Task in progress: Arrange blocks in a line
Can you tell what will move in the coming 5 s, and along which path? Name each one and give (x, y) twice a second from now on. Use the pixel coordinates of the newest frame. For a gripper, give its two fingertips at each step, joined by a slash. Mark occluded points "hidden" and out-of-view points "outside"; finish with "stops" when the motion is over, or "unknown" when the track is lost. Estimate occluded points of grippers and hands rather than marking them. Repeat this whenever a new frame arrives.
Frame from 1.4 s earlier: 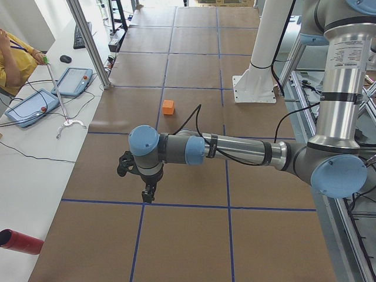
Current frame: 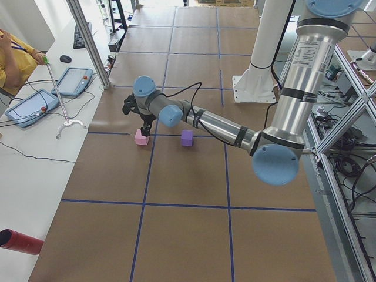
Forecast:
orange block: hidden (168, 107) (168, 107) (168, 108) (168, 109) (163, 119) (162, 130) (163, 138) stops
black robot gripper: (145, 136)/(147, 132) (155, 118)/(156, 114) (161, 111)/(162, 107) (165, 112)/(166, 107) (168, 114)/(169, 107) (164, 125)/(165, 118) (162, 135)/(164, 128) (160, 144)/(162, 137) (152, 145)/(154, 138) (144, 145)/(146, 140) (142, 164)/(144, 159)

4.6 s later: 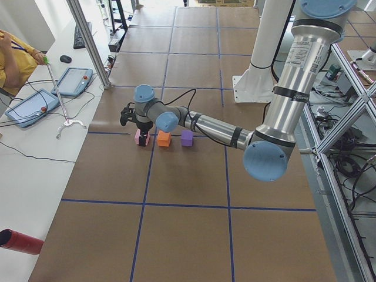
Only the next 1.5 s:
black robot gripper: (142, 146)/(144, 140) (142, 170)/(144, 165) (143, 195)/(145, 190) (143, 207)/(145, 203)

